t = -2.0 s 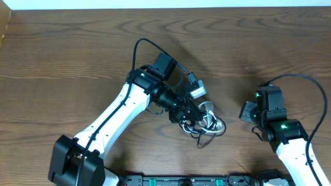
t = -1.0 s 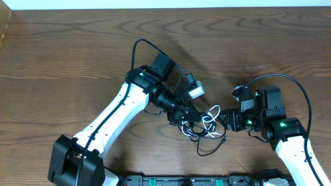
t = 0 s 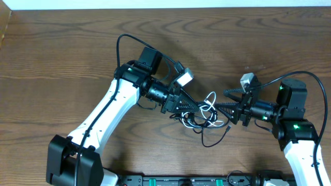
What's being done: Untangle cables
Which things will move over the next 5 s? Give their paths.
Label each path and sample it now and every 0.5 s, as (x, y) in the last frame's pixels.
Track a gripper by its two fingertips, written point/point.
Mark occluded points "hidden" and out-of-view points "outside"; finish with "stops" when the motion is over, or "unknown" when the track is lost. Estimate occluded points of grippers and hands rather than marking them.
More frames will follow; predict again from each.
black cable: (202, 123) (203, 120) (204, 117) (202, 114) (193, 118) (190, 119) (194, 114) stops
white cable: (202, 114) (204, 109) (206, 104) (212, 102) (208, 120) (208, 116) (207, 111) (203, 110) stops
robot's left gripper: (199, 109)/(199, 109) (199, 109)/(199, 109) (200, 109)/(200, 110) (199, 110)/(199, 111) (194, 111)/(194, 111) (190, 110)/(191, 110) (197, 102)/(198, 102) stops
robot's right gripper: (215, 105)/(222, 93) (214, 99)/(221, 85) (210, 84)/(210, 84) (244, 83)/(244, 83) (265, 86)/(265, 86) (240, 90)/(246, 93) (216, 104)/(223, 103) (202, 111)/(210, 107) stops

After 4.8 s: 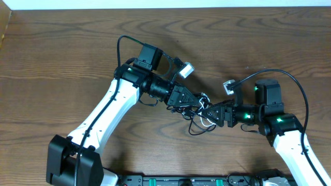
black cable: (194, 114) (195, 113) (195, 112) (199, 107) (208, 103) (209, 104) (205, 108) (205, 101) (211, 103) (215, 105) (214, 98)
white cable: (202, 111) (205, 111) (207, 110) (208, 102) (212, 98) (209, 102) (205, 105) (216, 107) (216, 109) (215, 112) (214, 105)
robot's left gripper: (198, 102)/(198, 102) (197, 101)/(198, 102) (198, 99)/(198, 100) (204, 97)/(204, 97) (204, 97)/(204, 97) (201, 93)/(202, 94) (201, 93)/(201, 93) (202, 90)/(202, 90) (207, 85)/(207, 85) (208, 90)/(208, 90) (208, 89)/(208, 90)
robot's right gripper: (202, 112)/(211, 108) (205, 110)/(214, 107) (208, 105)/(215, 111) (204, 105)/(215, 103) (224, 111)/(224, 111) (225, 117)/(227, 118) (220, 118)/(234, 123) (230, 97)/(252, 105) (224, 105)/(246, 103) (216, 103)/(235, 89) (211, 90)/(217, 85)

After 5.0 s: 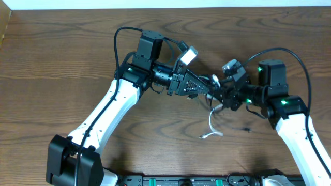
black cable: (214, 98) (213, 97) (215, 100) (217, 102) (217, 103) (217, 103) (216, 103) (215, 103) (194, 83) (172, 61) (181, 64)
white cable: (214, 105) (212, 104) (214, 107) (215, 109) (216, 110) (216, 110) (215, 110) (213, 110) (197, 94) (180, 68) (188, 69)
robot's left gripper: (208, 89)/(208, 90) (208, 82)/(209, 93) (184, 83)/(200, 87) (184, 82)/(199, 88) (189, 85)/(202, 91) (197, 91)/(210, 99) (196, 89)/(208, 96) (202, 89)/(204, 90) (191, 79)/(193, 80) (161, 65)/(162, 66) (165, 68)/(166, 68)
robot's right gripper: (211, 90)/(217, 85) (216, 87)/(216, 87) (228, 95)/(229, 95) (223, 99)/(223, 99) (225, 99)/(225, 99) (224, 99)/(224, 99) (223, 100)/(223, 100) (221, 101)/(221, 101) (224, 99)/(224, 99) (235, 100)/(238, 101) (233, 99)/(239, 102)

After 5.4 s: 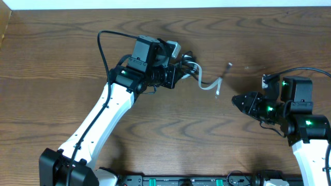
black cable: (190, 68) (199, 86) (207, 104) (213, 124) (215, 134) stops
white cable: (196, 75) (203, 95) (210, 113) (216, 130) (218, 138) stops
robot's left gripper: (181, 73)/(183, 74) (187, 75)/(188, 76) (203, 89)/(204, 90) (217, 108)/(218, 108) (210, 99)/(211, 100) (186, 97)/(208, 108) (186, 101)/(207, 110) (170, 78)/(194, 85) (173, 86)/(197, 93) (181, 106)/(202, 115) (186, 117)/(202, 126)
robot's right gripper: (233, 98)/(240, 103) (231, 95)/(242, 106) (231, 105)/(248, 123) (234, 108)/(252, 126) stops

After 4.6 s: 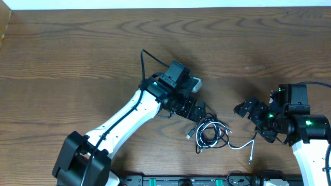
robot's left gripper: (186, 108)/(206, 117) (189, 115)/(198, 120) (189, 112)/(189, 113) (182, 98)/(185, 99) (187, 109)/(201, 116) (191, 117)/(200, 123) (194, 118)/(198, 121) (192, 108)/(196, 110) (184, 99)/(198, 107) (189, 110)/(205, 124) (193, 116)/(205, 126)
robot's right gripper: (236, 108)/(254, 126) (235, 108)/(254, 126) (236, 108)/(254, 126) (236, 107)/(254, 125) (236, 106)/(254, 123) (236, 106)/(254, 123) (236, 106)/(254, 124) (236, 106)/(254, 123) (236, 104)/(254, 122) (236, 98)/(255, 114) (239, 99)/(260, 111)

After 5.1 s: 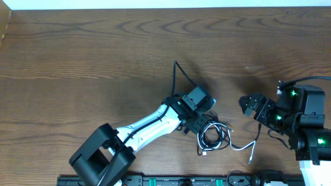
black cable: (215, 134) (213, 132) (201, 112) (196, 103) (194, 102) (193, 99) (192, 99) (188, 106) (190, 110) (194, 110) (194, 110)
white cable: (220, 140) (218, 137) (203, 119) (195, 112) (193, 112) (194, 109) (192, 110) (187, 116) (188, 120) (191, 121) (191, 121)
robot's left gripper: (197, 120)/(202, 125) (196, 116)/(197, 117) (191, 97)/(192, 98) (192, 94)/(193, 95) (193, 93)/(193, 94) (195, 93)/(195, 93) (195, 93)/(196, 94) (193, 92)/(197, 94) (169, 92)/(194, 101) (179, 102)/(199, 111) (191, 106)/(192, 107)
robot's right gripper: (240, 99)/(262, 112) (243, 105)/(260, 116) (236, 113)/(251, 123) (229, 114)/(242, 122) (209, 107)/(220, 106) (195, 102)/(209, 96) (194, 102)/(202, 97) (193, 107)/(193, 107) (201, 112)/(201, 112) (202, 114)/(202, 114) (204, 113)/(204, 113)

